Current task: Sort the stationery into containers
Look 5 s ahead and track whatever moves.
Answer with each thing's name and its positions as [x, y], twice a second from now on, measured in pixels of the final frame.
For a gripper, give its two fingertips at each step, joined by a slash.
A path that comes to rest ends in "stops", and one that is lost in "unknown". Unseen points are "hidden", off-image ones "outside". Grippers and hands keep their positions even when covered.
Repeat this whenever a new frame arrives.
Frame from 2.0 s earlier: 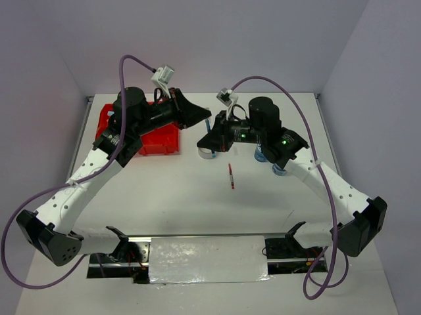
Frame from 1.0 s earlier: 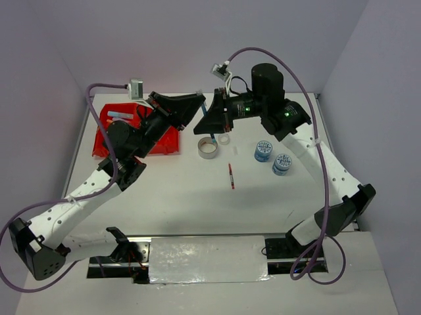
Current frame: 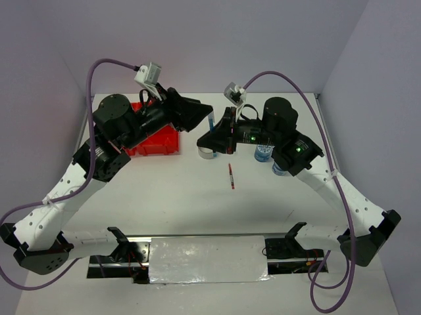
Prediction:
blue pen: [212, 131] [212, 131] [212, 129] [211, 128] [206, 126] [162, 116] [133, 115] [117, 125] [116, 132] [116, 141] [118, 141]
robot's left gripper: [200, 102]/[212, 106] [213, 107]/[215, 108] [213, 106]/[215, 107] [209, 103]/[211, 104] [217, 117]/[217, 117] [179, 106]/[180, 106] [111, 115]/[112, 114] [104, 119]/[104, 118] [106, 129]/[106, 127] [105, 141]/[109, 131] [98, 128]/[107, 109]
robot's right gripper: [197, 142]/[198, 141] [197, 142]/[197, 141] [201, 138]/[202, 137] [198, 138]/[198, 137] [197, 140]/[198, 138] [204, 142]/[214, 130] [218, 153]/[233, 144] [218, 161]/[232, 152] stops

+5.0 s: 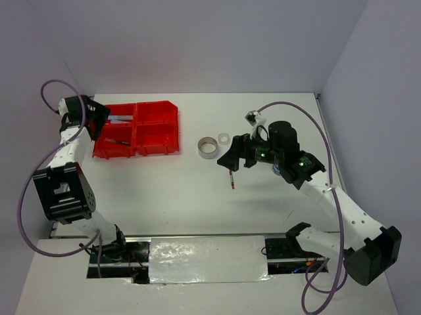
red pen: [231, 176] [231, 176] [231, 176] [231, 182] [251, 170] [266, 175] [265, 184] [263, 186] [263, 187] [262, 187] [260, 184]
robot's left gripper: [99, 130]/[108, 111] [101, 132]/[117, 117] [128, 146]/[146, 134] [126, 145]/[145, 133] [195, 132]/[216, 128] [222, 142]/[237, 139] [226, 143]/[239, 142] [229, 146]/[240, 145] [229, 149]/[237, 148] [228, 151]/[234, 151] [227, 152]/[234, 152]
robot's right gripper: [218, 161]/[233, 154] [226, 170]/[245, 169] [225, 172]/[237, 170] [231, 175]/[231, 175] [254, 160]/[254, 160] [271, 171]/[271, 171] [266, 182]/[266, 182] [264, 183]/[264, 183] [264, 183]/[264, 183] [262, 183]/[262, 183] [260, 180]/[260, 180]

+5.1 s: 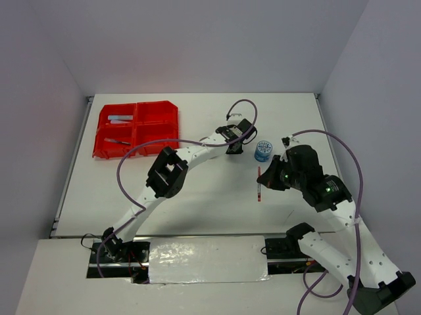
red pen: [259, 184] [253, 183] [239, 182] [208, 178] [189, 166] [188, 164] [189, 162] [190, 160] [188, 156] [188, 149] [190, 144]
clear pen cap: hidden hidden [215, 150] [194, 136] [181, 136] [182, 137] [182, 136] [183, 136] [184, 133] [184, 129] [186, 126]
robot's left gripper: [228, 152]/[233, 152] [226, 157]/[227, 157] [216, 140]/[217, 140] [192, 135]/[193, 134] [179, 133]/[180, 132] [180, 133]/[181, 132] [181, 133]/[182, 132] [182, 133]/[183, 133] [183, 131]/[184, 131] [183, 129]/[184, 128] [186, 126]/[187, 125]
robot's right gripper: [259, 180]/[259, 180] [256, 177]/[256, 177] [243, 180]/[243, 180] [205, 172]/[205, 172] [188, 161]/[188, 161] [187, 160]/[187, 160] [188, 158]/[188, 158] [189, 157]/[189, 157] [187, 152]/[187, 152] [188, 145]/[188, 145] [190, 141]/[190, 141]

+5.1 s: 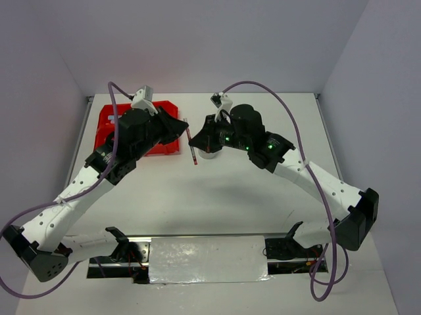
red pen: [191, 142] [190, 141] [189, 139] [188, 137] [188, 135] [189, 135] [189, 132] stops
clear pen cap: [186, 125] hidden hidden hidden [182, 116] [183, 116] [185, 112] stops
robot's left gripper: [186, 125]/[187, 125] [186, 122]/[190, 122] [190, 122]/[193, 121] [191, 117]/[194, 117] [191, 120]/[198, 120] [194, 121]/[196, 122] [197, 119]/[199, 120] [198, 118]/[200, 119] [193, 116]/[201, 121] [188, 112]/[204, 121] [184, 103]/[201, 113]
robot's right gripper: [191, 141]/[191, 141] [190, 141]/[190, 141] [189, 140]/[189, 140] [188, 135]/[188, 135] [188, 132]/[188, 132] [188, 134]/[189, 132] [186, 142]/[189, 136] [184, 141]/[184, 141] stops

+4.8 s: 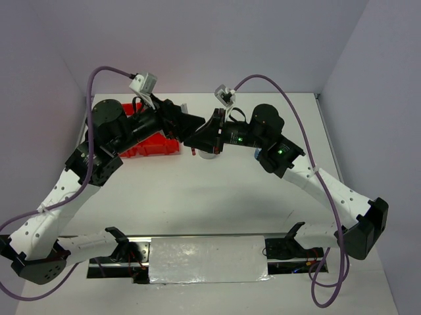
robot's left gripper: [187, 109]/[204, 118] [181, 101]/[199, 112] [180, 100]/[194, 107] [186, 105]/[192, 107] [193, 106]/[195, 107] [193, 103]/[195, 103] [197, 108]/[199, 109] [189, 110]/[195, 111] [192, 110]/[192, 110] [196, 119]/[196, 119] [192, 114]/[195, 115]
robot's right gripper: [184, 141]/[184, 140] [184, 143]/[185, 142] [185, 143]/[185, 142] [185, 144]/[185, 143] [187, 143]/[188, 141] [184, 135]/[185, 134] [184, 136]/[185, 135] [187, 136]/[188, 135] [189, 135]/[190, 134] [192, 137]/[193, 136] [185, 133]/[186, 132]

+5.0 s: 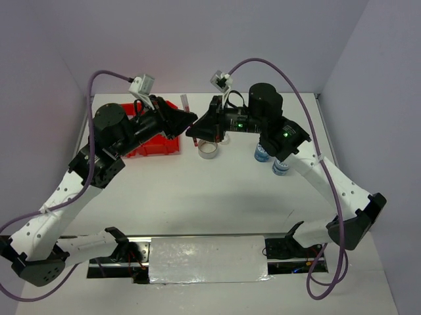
red pen: [190, 121] [176, 123] [118, 130] [112, 125] [116, 138] [115, 145] [115, 146] [115, 146] [115, 146] hidden [115, 146]
clear pen cap: [185, 101] [171, 106] [128, 138] [122, 130] [126, 142] [126, 145] [126, 146] hidden hidden hidden [126, 146]
large tape roll: [208, 148] [208, 148] [208, 148] [208, 148] [208, 148] [208, 148] [208, 148] [208, 148] [208, 147] [196, 119] [151, 105]
robot's left gripper: [193, 114]/[196, 114] [182, 118]/[183, 118] [116, 129]/[117, 128] [104, 121]/[104, 119] [109, 133]/[111, 129] [105, 138]/[112, 119] [153, 104]/[173, 97] [192, 136]/[211, 138] [195, 146]/[203, 147] [190, 127]/[190, 127] [141, 108]/[141, 108]
robot's right gripper: [185, 132]/[186, 131] [187, 136]/[197, 122] [211, 139]/[225, 127] [214, 153]/[225, 140] [214, 155]/[225, 141] [214, 155]/[225, 141] [220, 149]/[236, 140] [233, 151]/[251, 143] [235, 155]/[253, 146] [233, 154]/[251, 146] [229, 154]/[247, 146]

